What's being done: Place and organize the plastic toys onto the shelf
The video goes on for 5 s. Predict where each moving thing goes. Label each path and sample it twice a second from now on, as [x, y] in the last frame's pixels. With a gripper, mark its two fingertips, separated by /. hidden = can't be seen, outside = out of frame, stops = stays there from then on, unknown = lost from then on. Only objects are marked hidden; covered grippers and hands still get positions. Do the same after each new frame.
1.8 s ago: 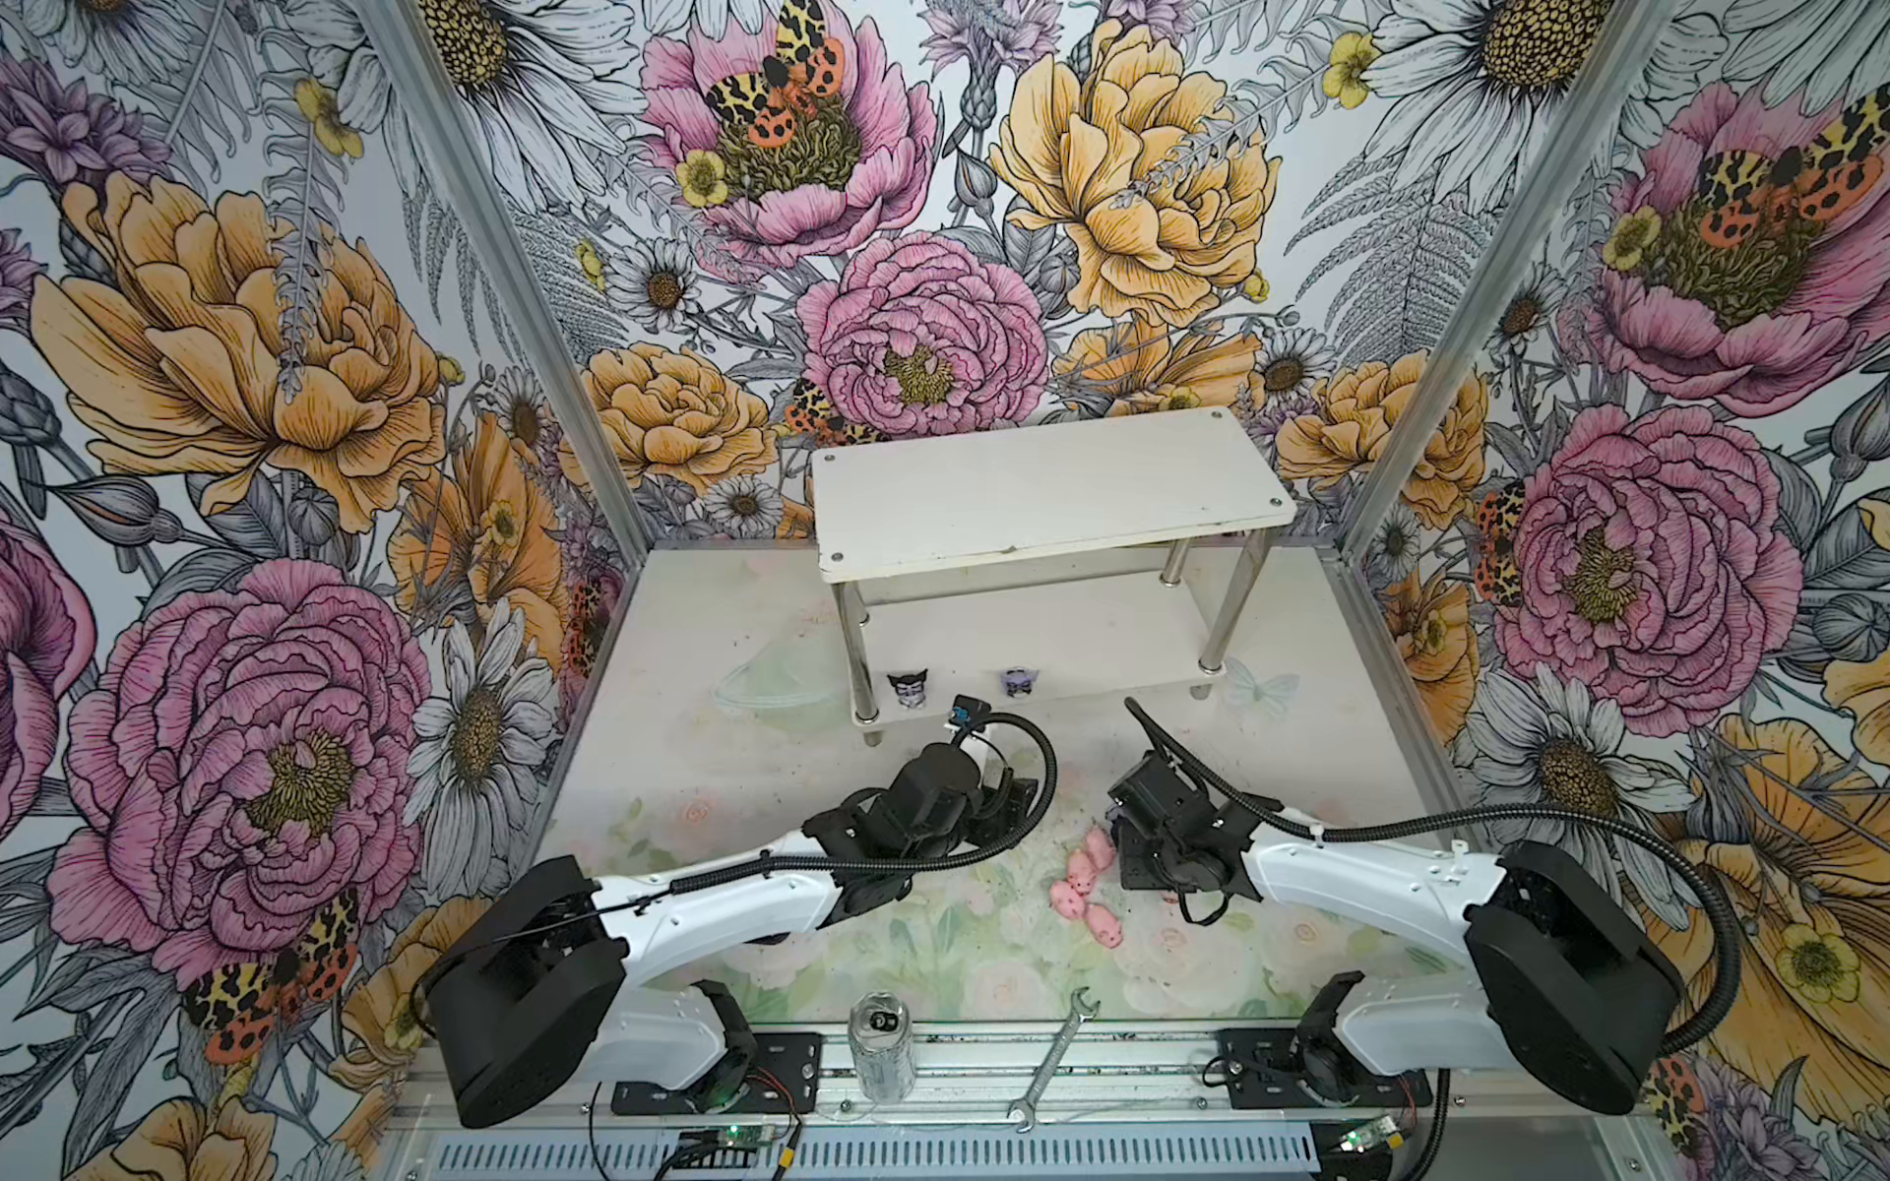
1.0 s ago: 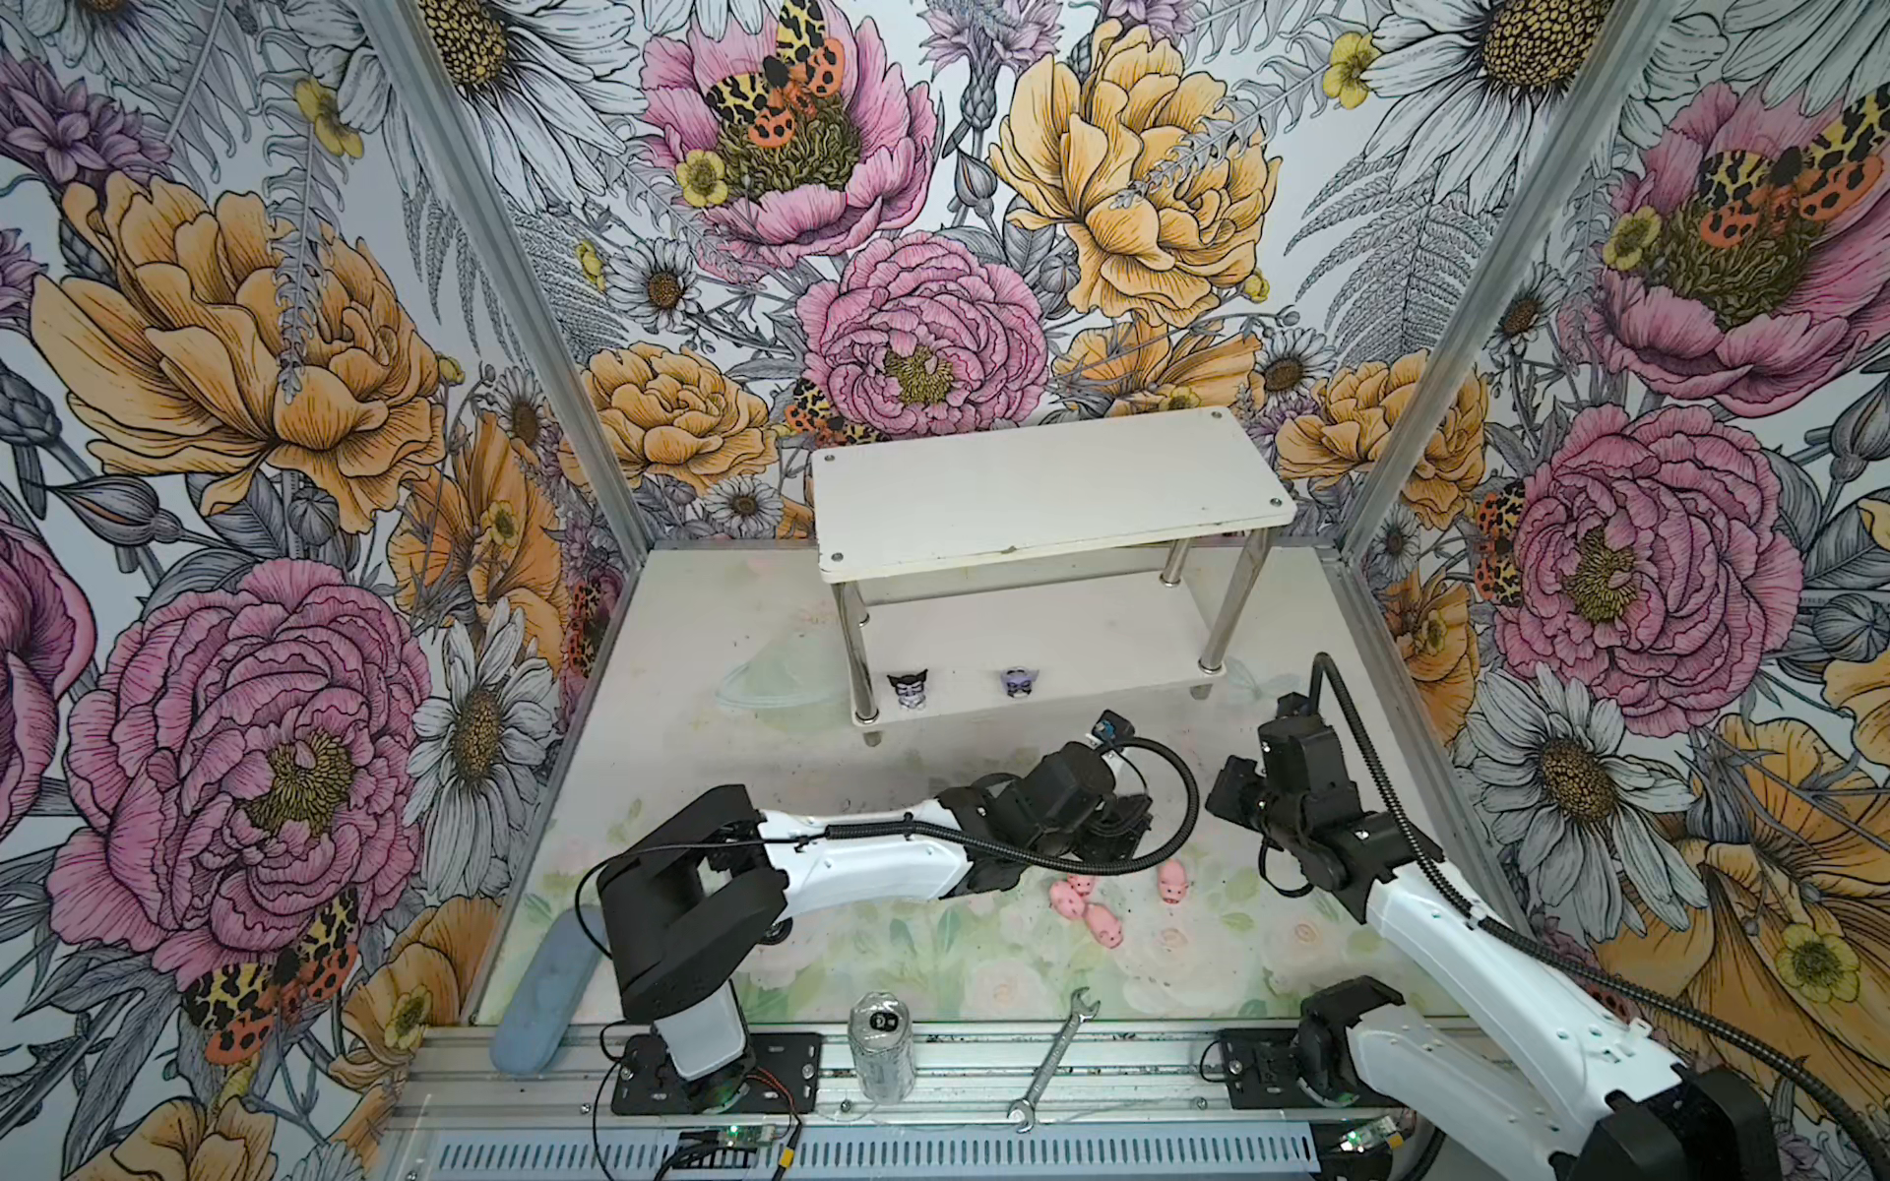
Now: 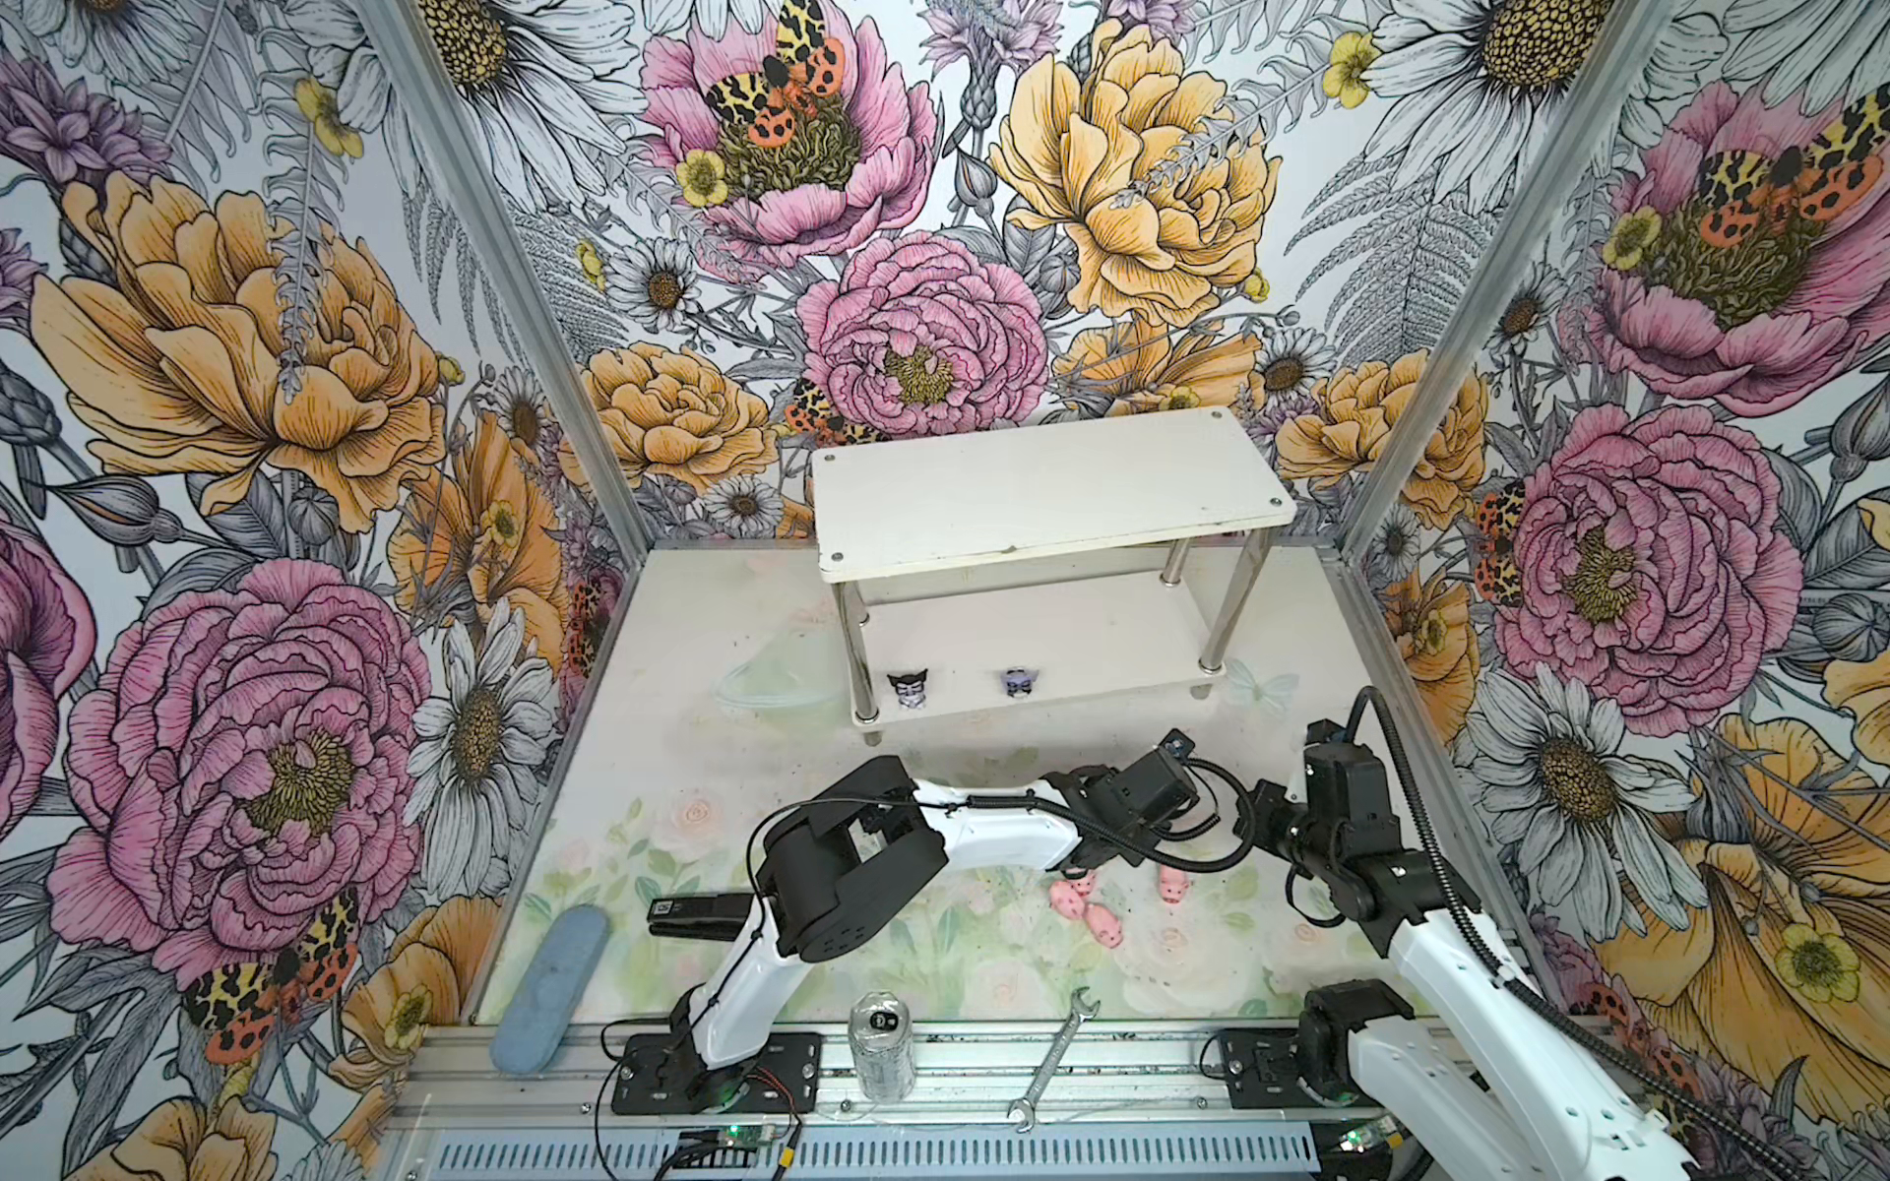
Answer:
black and purple eared figurine: hidden hidden [1128, 759] [1123, 750] [1117, 740] [1113, 738] [1113, 739] [1120, 732] stops
robot's left gripper: [1123, 794]/[1146, 814] [1103, 791]/[1128, 808] [1109, 756]/[1130, 766] [1113, 741]/[1131, 751] [1095, 737]/[1111, 742] [1095, 740]/[1109, 745] [1103, 723]/[1114, 730] [1103, 723]/[1114, 730] [1106, 719]/[1116, 725] [1104, 713]/[1121, 725] [1067, 694]/[1093, 706]
robot's right gripper: [1238, 800]/[1245, 803] [1216, 803]/[1224, 807] [1172, 787]/[1189, 796] [1105, 775]/[1141, 771] [1093, 749]/[1132, 735] [1096, 752]/[1137, 730] [1101, 800]/[1162, 763] [1090, 757]/[1145, 724] [1077, 730]/[1112, 708] [1084, 719]/[1108, 704] [1092, 738]/[1117, 719]

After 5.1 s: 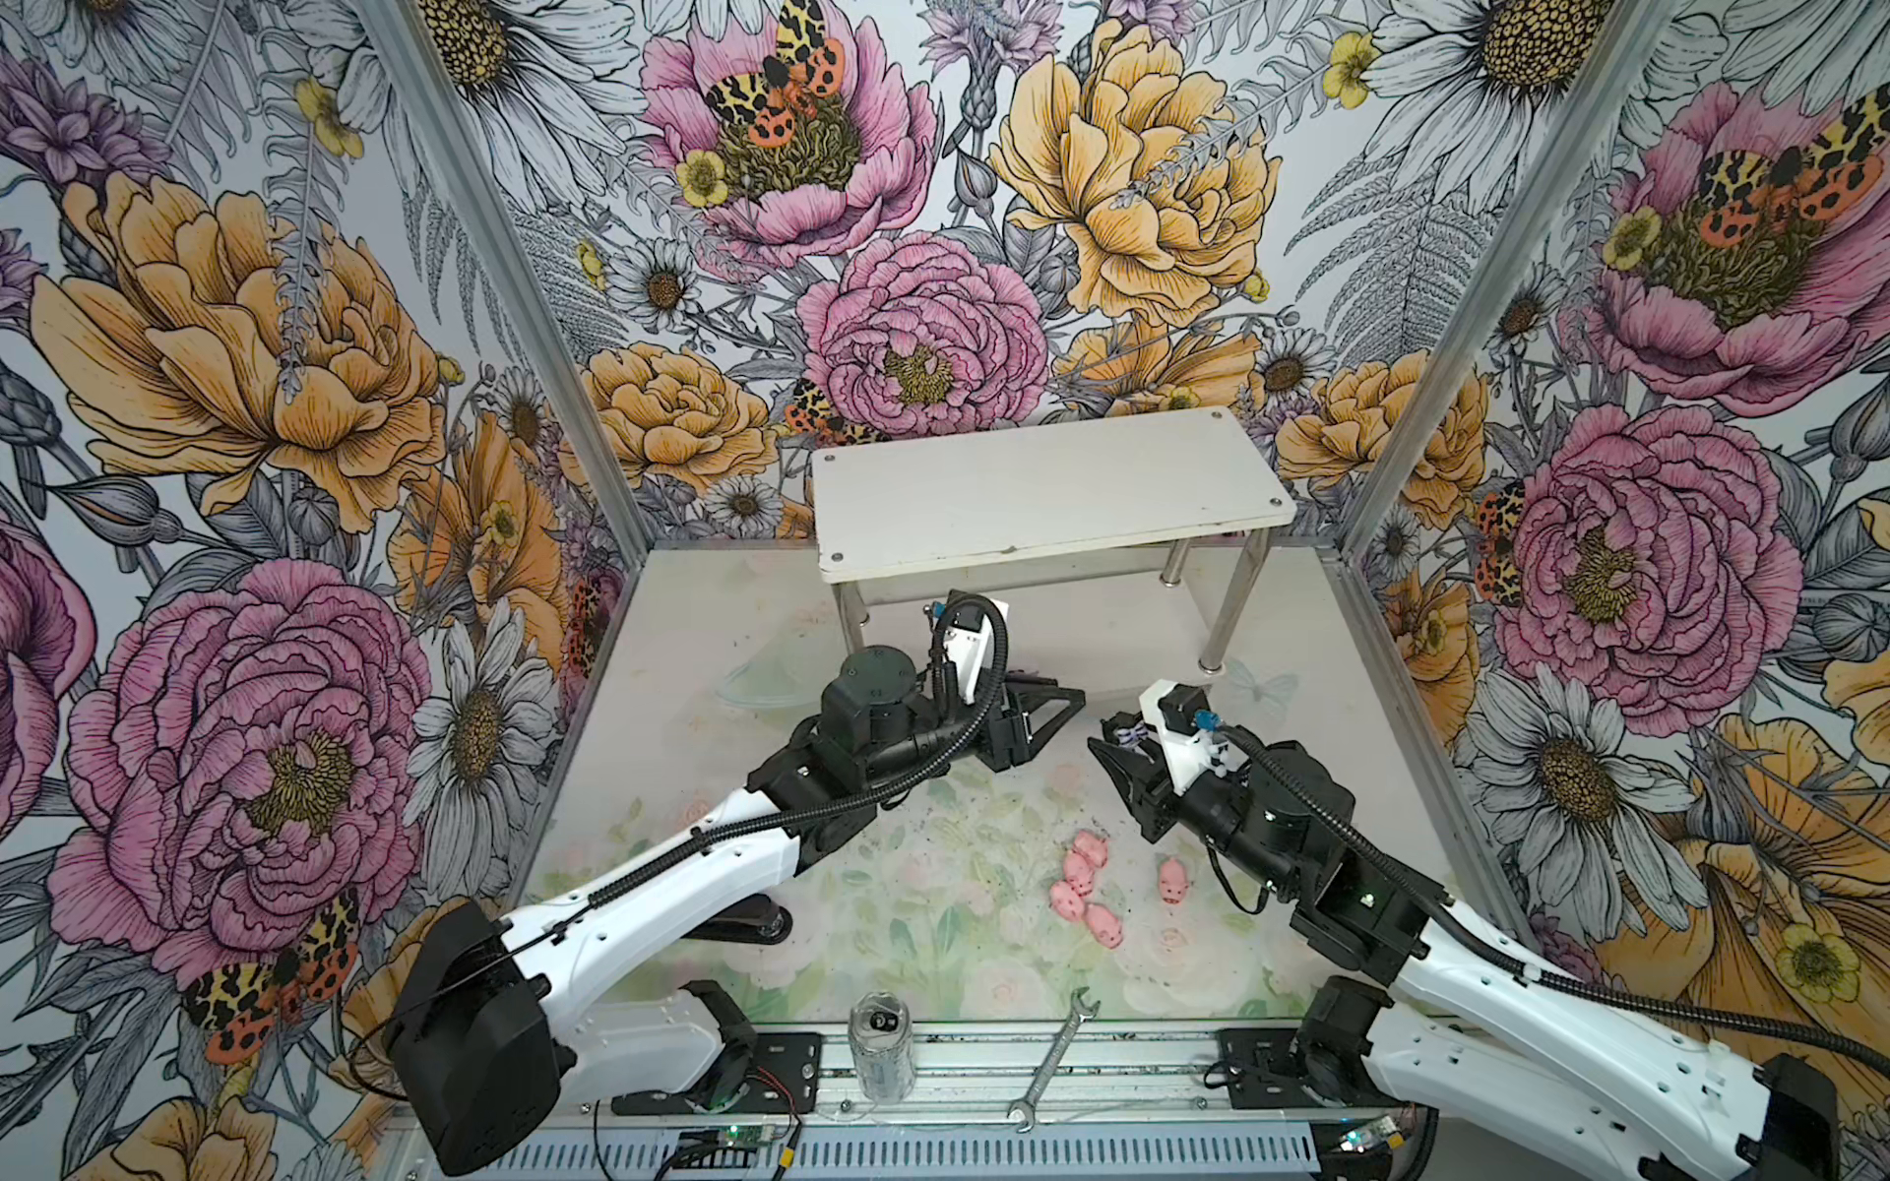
black and purple eared figurine: [1125, 729] [1121, 740] [1122, 747] [1126, 747] [1140, 741] [1160, 693] [1149, 670] [1134, 663] stops
robot's left gripper: [1059, 687]/[1083, 699] [1073, 715]/[1091, 729] [1097, 731]/[1099, 733] [1106, 728]/[1108, 730] [1130, 733]/[1131, 734] [1157, 695]/[1158, 696] [1145, 661]/[1145, 662] [1128, 655]/[1129, 657] stops
robot's right gripper: [1092, 739]/[1117, 719] [1084, 751]/[1107, 731] [1084, 754]/[1107, 733] [1082, 757]/[1125, 722] [1186, 772]/[1257, 738] [1166, 786]/[1240, 760] [1196, 780]/[1268, 755] stops

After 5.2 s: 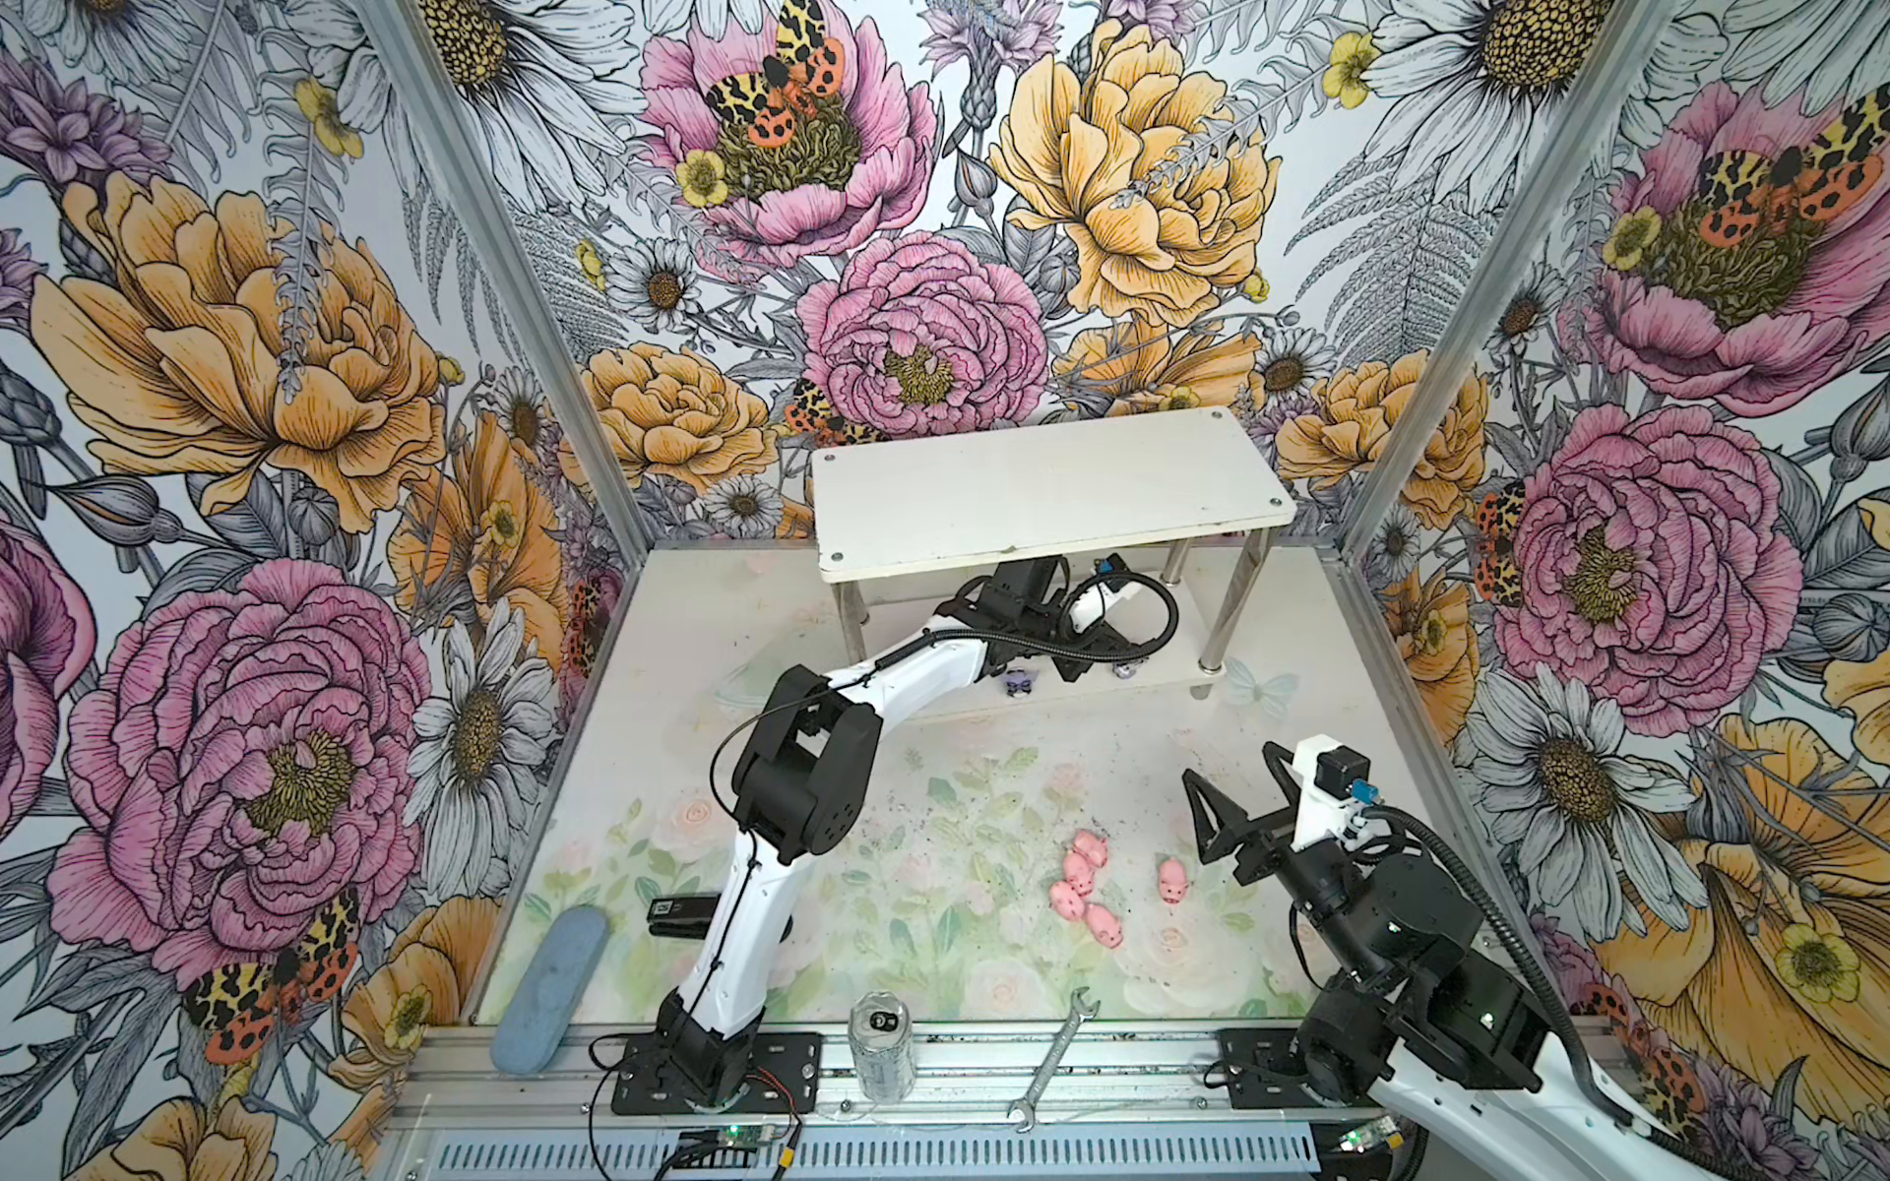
robot's left gripper: [1125, 642]/[1126, 644] [1126, 648]/[1127, 649] [1124, 645]/[1129, 653] [1125, 637]/[1135, 652] [1146, 667]/[1155, 681] [1154, 642]/[1160, 650] [1156, 680]/[1160, 687] [1119, 704]/[1125, 711] [1062, 713]/[1071, 722] [1034, 715]/[1047, 725] [918, 693]/[950, 704]
robot's right gripper: [1185, 774]/[1261, 749] [1182, 774]/[1258, 749] [1182, 774]/[1258, 749] [1178, 773]/[1255, 749] [1189, 763]/[1237, 752] [1219, 755]/[1221, 755] [1198, 740]/[1200, 740] [1161, 712]/[1163, 712] [1131, 672]/[1133, 672] [1152, 687]/[1153, 687] [1167, 737]/[1197, 737]

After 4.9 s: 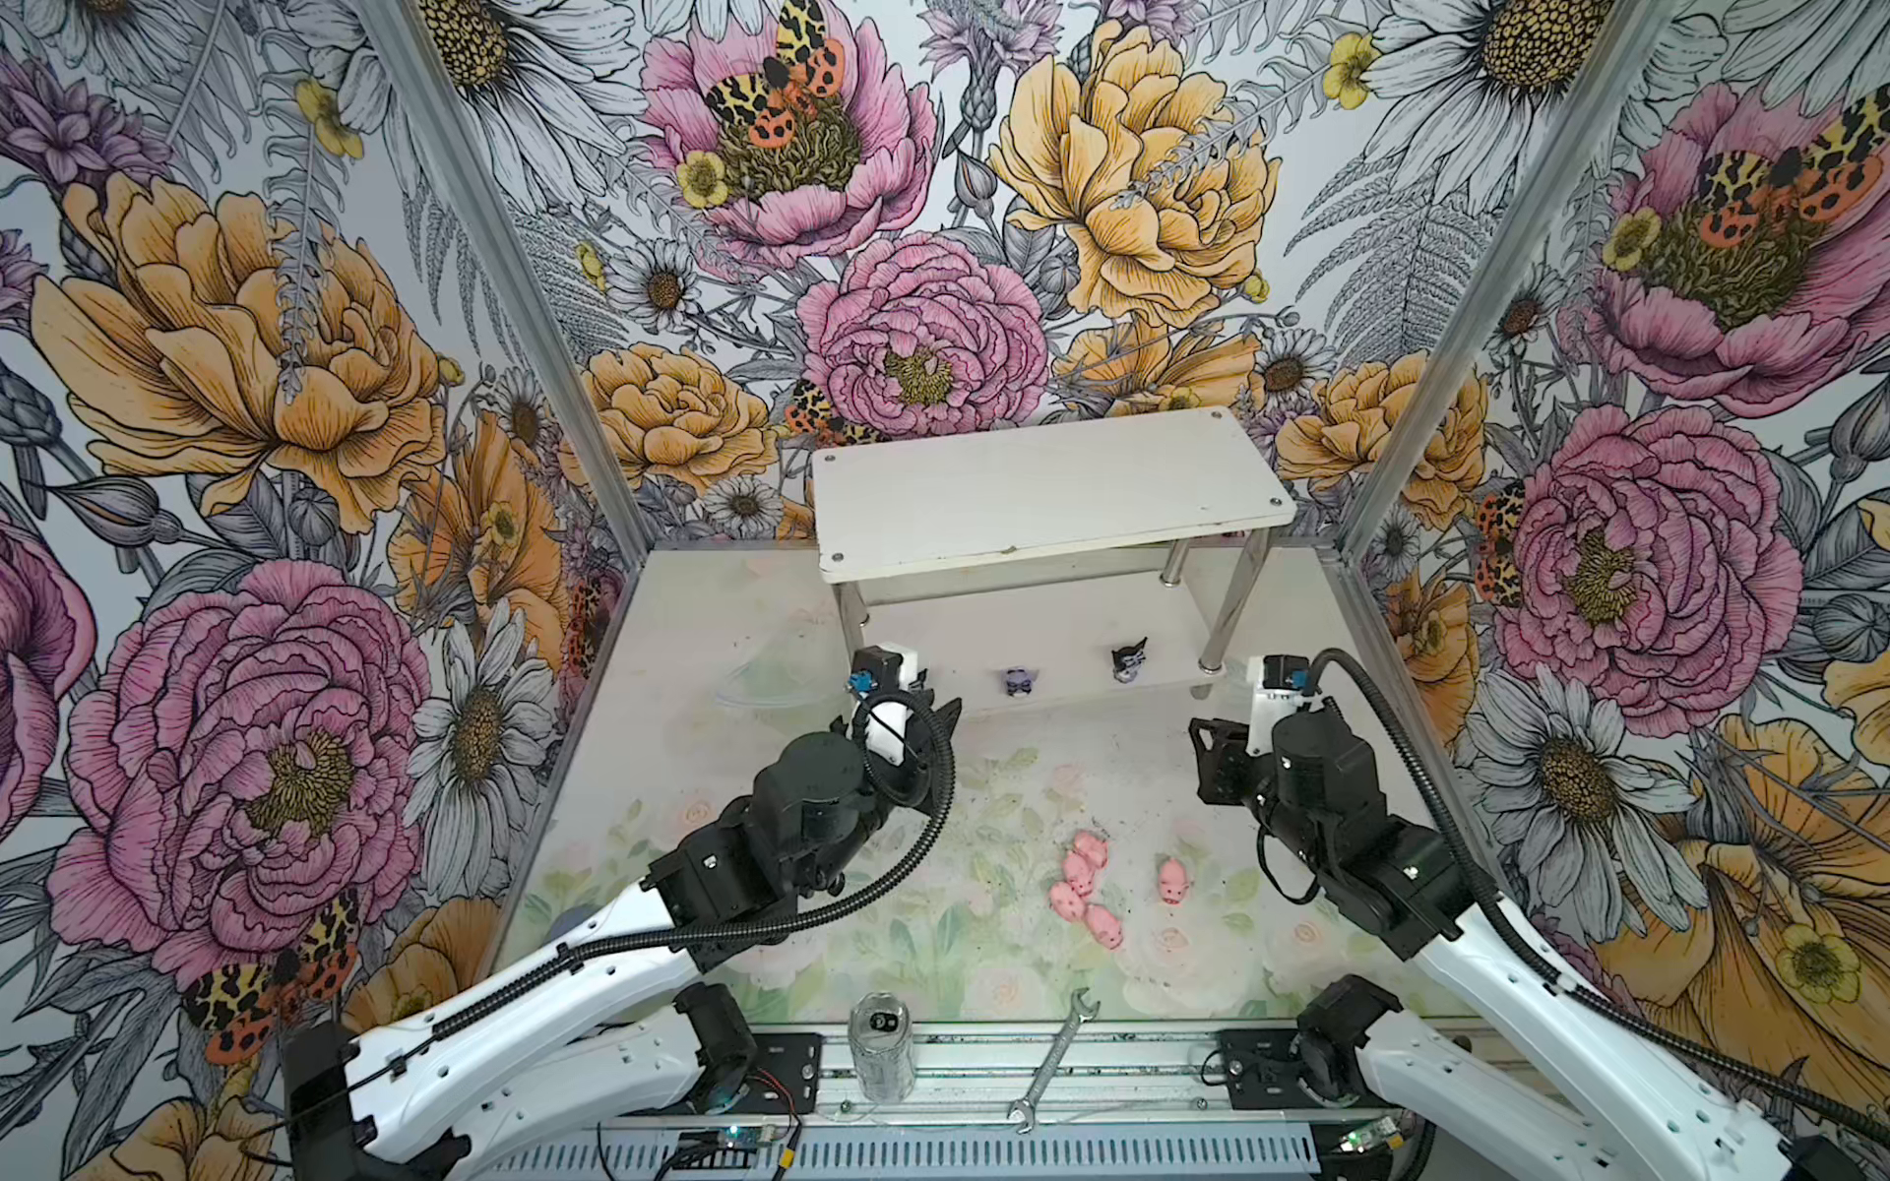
robot's left gripper: [935, 695]/[960, 705] [886, 741]/[924, 748] [895, 739]/[931, 744] [913, 742]/[949, 748] [927, 750]/[962, 756] [919, 739]/[954, 744] [918, 741]/[952, 747] [919, 748]/[953, 753] stops
robot's right gripper: [1187, 725]/[1209, 727] [1071, 865]/[1107, 850] [1105, 867]/[1137, 860] [1151, 879]/[1197, 883] [1163, 888]/[1190, 891] [1158, 799]/[1165, 799] [1271, 568]/[1279, 569] [1243, 489]/[1249, 489] [1230, 499]/[1255, 497] [1224, 500]/[1262, 496] [1225, 493]/[1248, 491]

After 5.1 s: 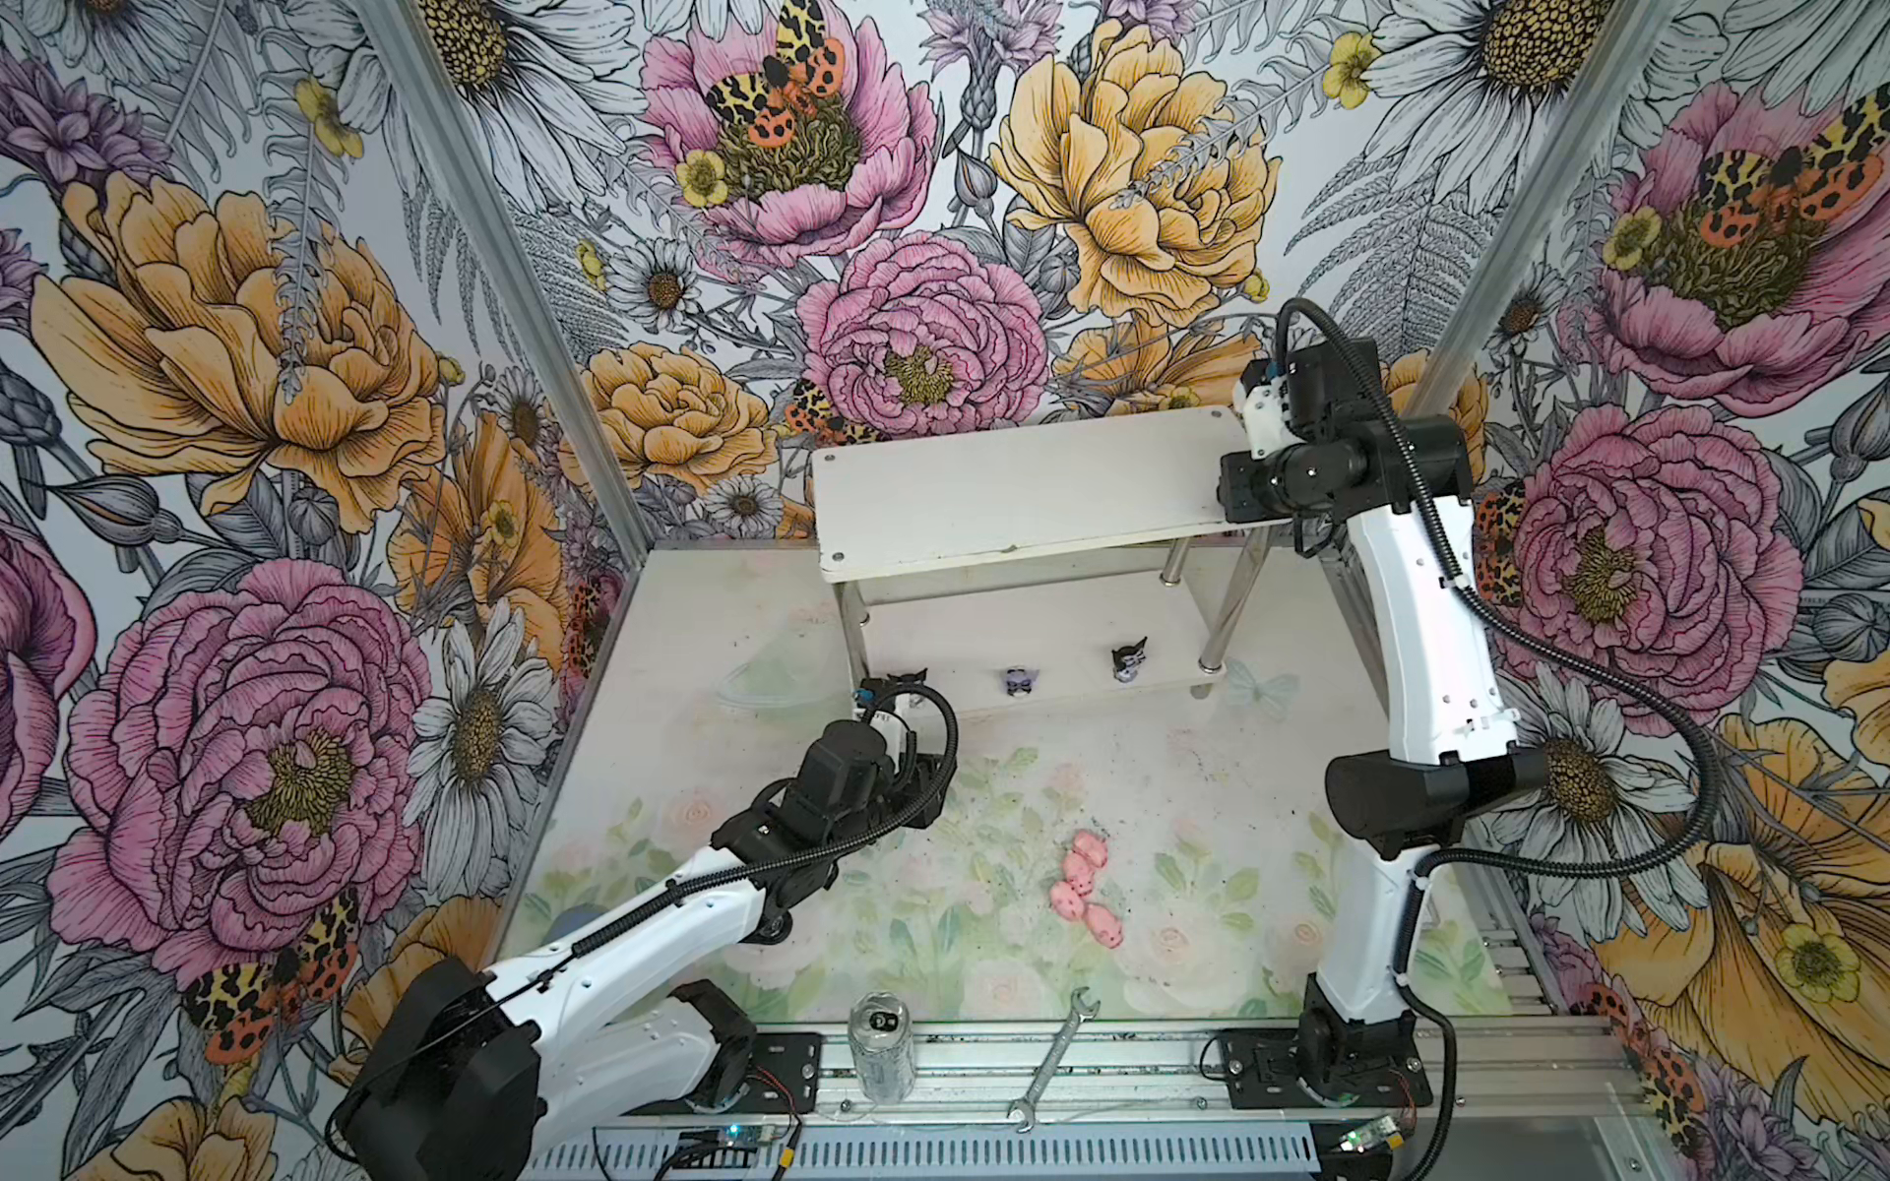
robot's left gripper: [920, 760]/[953, 763] [922, 760]/[954, 763] [923, 758]/[955, 761] [930, 762]/[966, 767] [955, 799]/[984, 804] [967, 803]/[994, 807] stops
robot's right gripper: [1226, 493]/[1248, 491] [1217, 486]/[1247, 483] [1213, 488]/[1258, 484] [1249, 566]/[1297, 562] [1134, 856]/[1154, 849] [1077, 930]/[1115, 913] [1087, 925]/[1123, 911] [1103, 909]/[1134, 903] [1089, 917]/[1119, 916] [1099, 909]/[1109, 908] [1128, 861]/[1143, 859]

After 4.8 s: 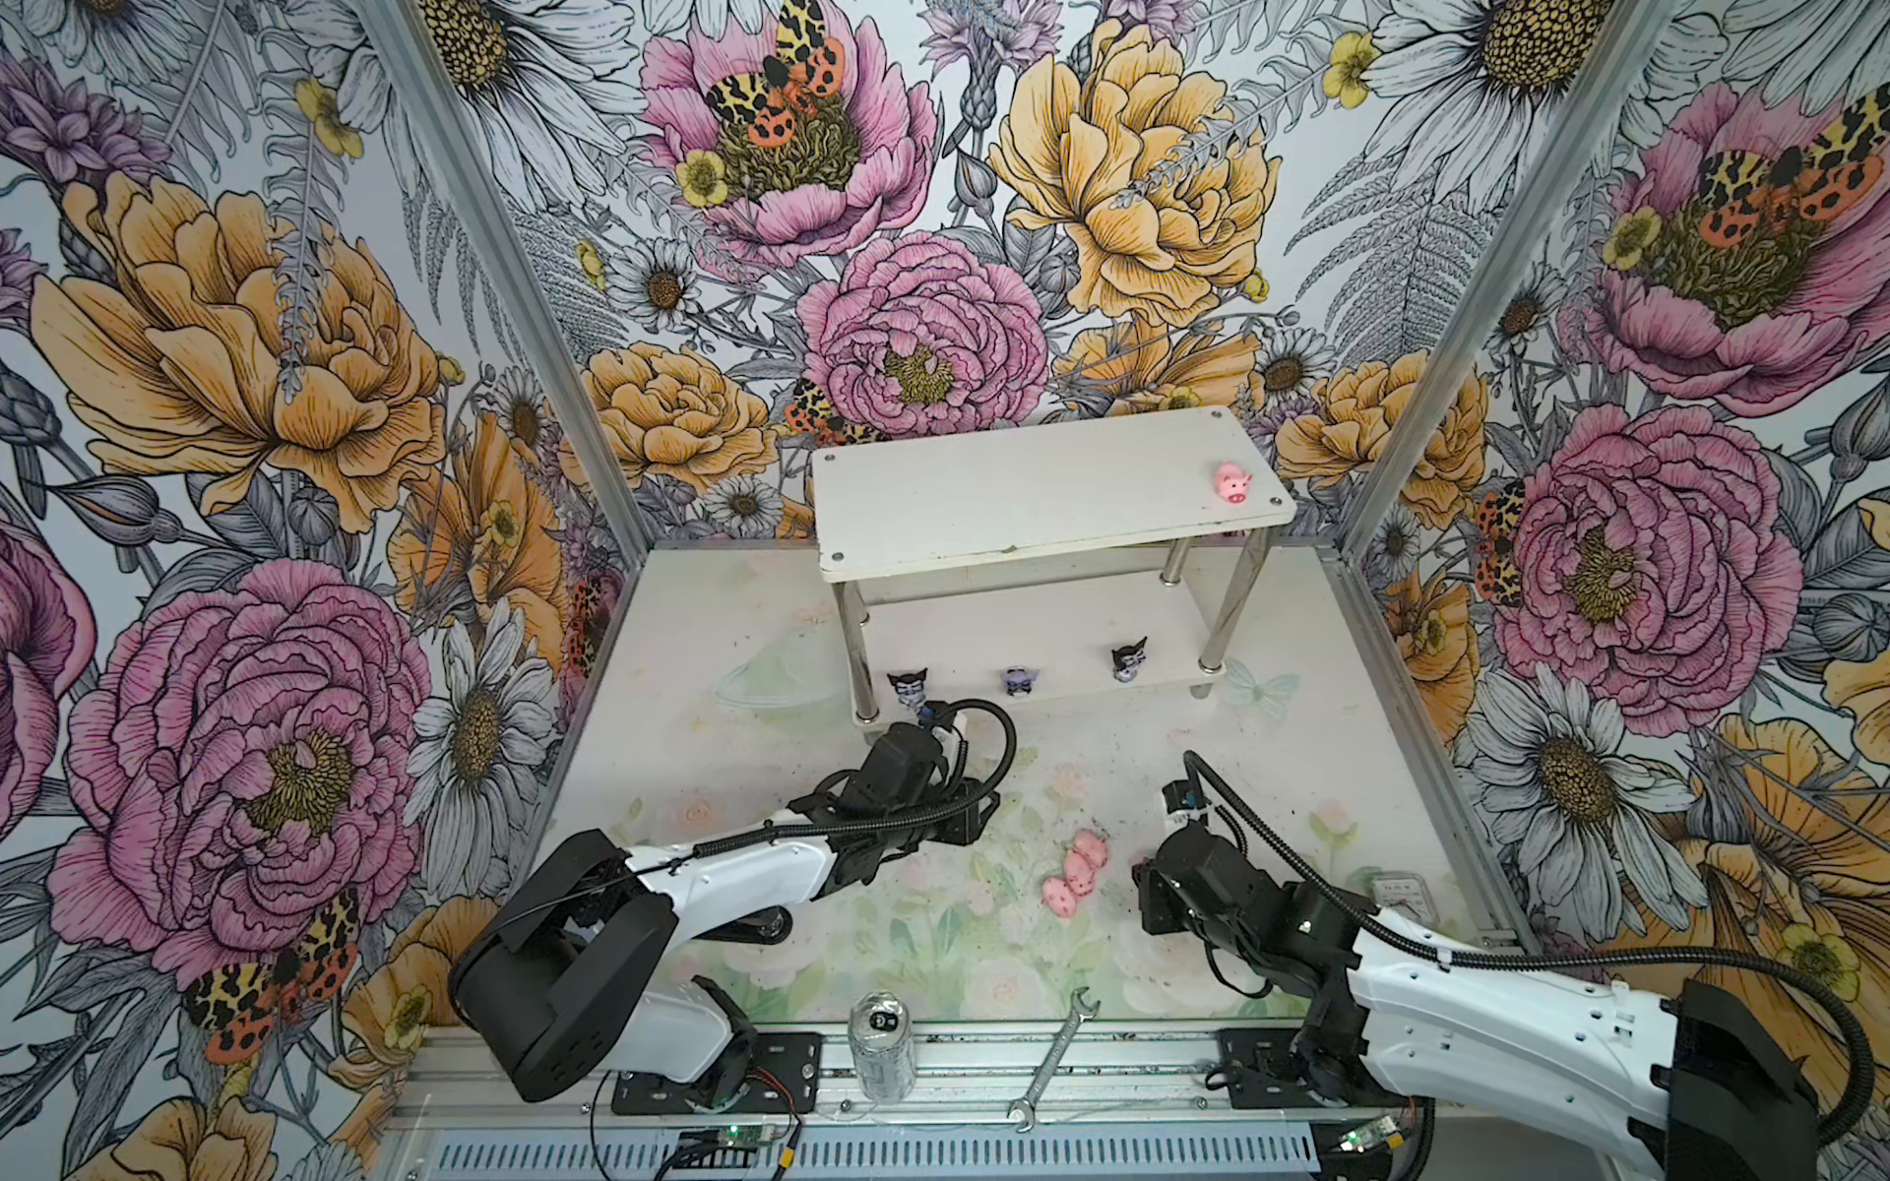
robot's right gripper: [1135, 873]/[1145, 872] [1127, 879]/[1155, 874] [1121, 883]/[1169, 878] [1127, 893]/[1166, 892] [1141, 855]/[1155, 854] [1188, 587]/[1204, 584] [1142, 499]/[1157, 496] [1131, 502]/[1148, 499] [1116, 495]/[1134, 492] [1117, 493]/[1139, 491] [1110, 491]/[1150, 488]

